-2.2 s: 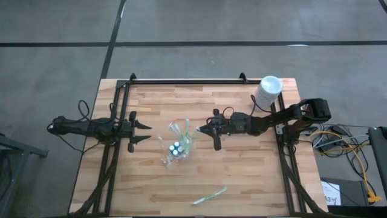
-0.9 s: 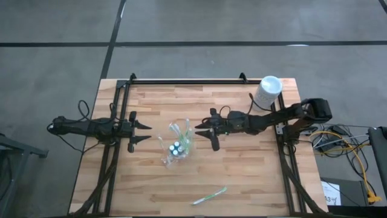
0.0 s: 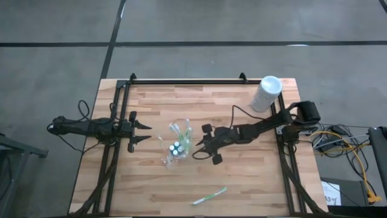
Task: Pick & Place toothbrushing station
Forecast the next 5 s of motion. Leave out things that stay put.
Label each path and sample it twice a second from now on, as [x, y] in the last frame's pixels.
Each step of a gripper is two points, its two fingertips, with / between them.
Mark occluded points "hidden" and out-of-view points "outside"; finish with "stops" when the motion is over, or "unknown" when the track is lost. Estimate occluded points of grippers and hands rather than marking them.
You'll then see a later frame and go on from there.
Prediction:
clear toiletry organizer: [178, 151] [178, 151] [180, 151] [182, 150] [183, 150] [183, 150] [183, 150] [182, 150] [182, 150] [183, 148] [186, 148]
green and white toothbrush: [187, 139] [187, 139] [189, 139] [192, 138] [193, 138] [194, 138] [193, 138] [192, 137] [192, 137] [194, 137] [196, 137]

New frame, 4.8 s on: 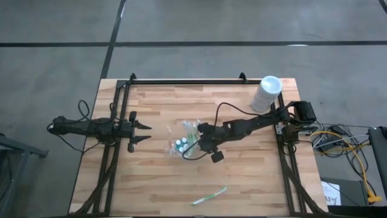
clear toiletry organizer: [184, 147] [187, 150] [187, 150] [187, 150] [189, 146] [194, 149] [198, 161] [201, 171] stops
green and white toothbrush: [196, 137] [196, 137] [196, 137] [197, 137] [199, 137] hidden hidden [212, 163] stops
robot's right gripper: [200, 150]/[198, 146] [201, 148]/[199, 144] [202, 148]/[200, 145] [202, 147]/[201, 146] [203, 147]/[202, 146] [207, 148]/[207, 148] [212, 161]/[212, 161] [217, 174]/[217, 174] [218, 176]/[218, 175] [220, 173]/[219, 170] [226, 171]/[225, 167]

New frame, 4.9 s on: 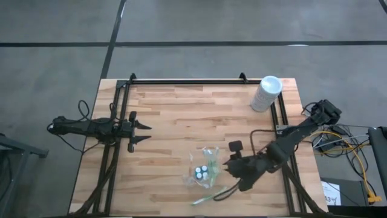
green and white toothbrush: [210, 196] [210, 196] [210, 196] [210, 196] [210, 196] [209, 195] [209, 192] [208, 191] [219, 190] [224, 183] [230, 176]
robot's right gripper: [224, 170]/[223, 165] [233, 183]/[232, 177] [231, 188]/[230, 182] [226, 193]/[225, 188] [225, 194]/[224, 189] [224, 191]/[223, 186] [224, 190]/[224, 188] [224, 190]/[224, 190] [234, 189]/[234, 189] [246, 183]/[246, 183] [256, 177]/[256, 177]

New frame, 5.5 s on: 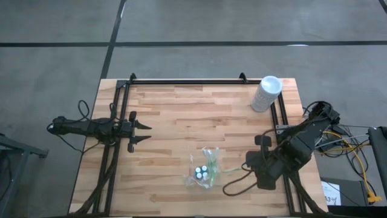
green and white toothbrush: [235, 170] [229, 169] [222, 169] [216, 170] [209, 171] [208, 172] [209, 171] [212, 170] [216, 170] [220, 170] [220, 170]
robot's right gripper: [253, 165]/[253, 165] [250, 161]/[250, 161] [244, 166]/[244, 166] [231, 167]/[231, 167] [224, 169]/[224, 169] [220, 171]/[220, 171] [218, 171]/[218, 169] [213, 164]/[213, 160] [221, 156]/[221, 153] [236, 172]/[236, 167] [248, 179]/[247, 174]

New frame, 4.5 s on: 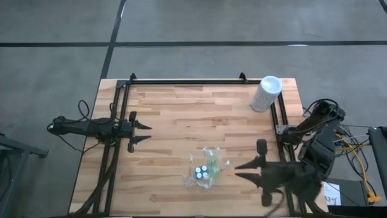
robot's right gripper: [236, 172]/[236, 167] [248, 179]/[247, 174] [263, 156]/[262, 153] [258, 134]/[258, 131] [258, 118]/[258, 116] [255, 119]/[255, 117] [252, 124]/[252, 122] [247, 127]/[248, 125] [248, 123]/[248, 122] stops

